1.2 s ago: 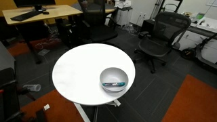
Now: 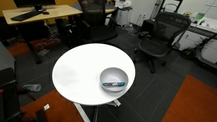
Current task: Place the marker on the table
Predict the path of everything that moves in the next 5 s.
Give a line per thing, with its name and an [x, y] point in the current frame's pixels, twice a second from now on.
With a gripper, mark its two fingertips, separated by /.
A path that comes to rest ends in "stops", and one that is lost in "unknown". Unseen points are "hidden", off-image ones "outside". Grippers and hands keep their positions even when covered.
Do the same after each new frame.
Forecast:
gripper: outside [75, 15]/[75, 12] [91, 38]/[90, 29] [99, 55]/[97, 44] [103, 67]/[101, 55] [104, 68]/[102, 56] [105, 73]/[104, 61] [110, 79]/[108, 66] [114, 83]/[112, 70] [116, 84]/[113, 71] [116, 85]/[113, 72]

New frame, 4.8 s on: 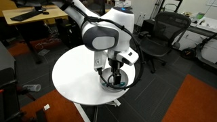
teal marker: [114, 84] [114, 84] [114, 84] [114, 84] [114, 83] [115, 76] [109, 67] [103, 59] [95, 55] [94, 56] [95, 60]
gripper: [116, 84]/[113, 72] [116, 86]/[114, 74] [118, 88]/[115, 77] [120, 88]/[118, 83] [120, 86]/[119, 84] [121, 79]/[120, 76] [120, 68]/[120, 66] [110, 61]/[110, 59] [101, 58]/[101, 56] [100, 59]/[100, 57] [99, 63]/[100, 61]

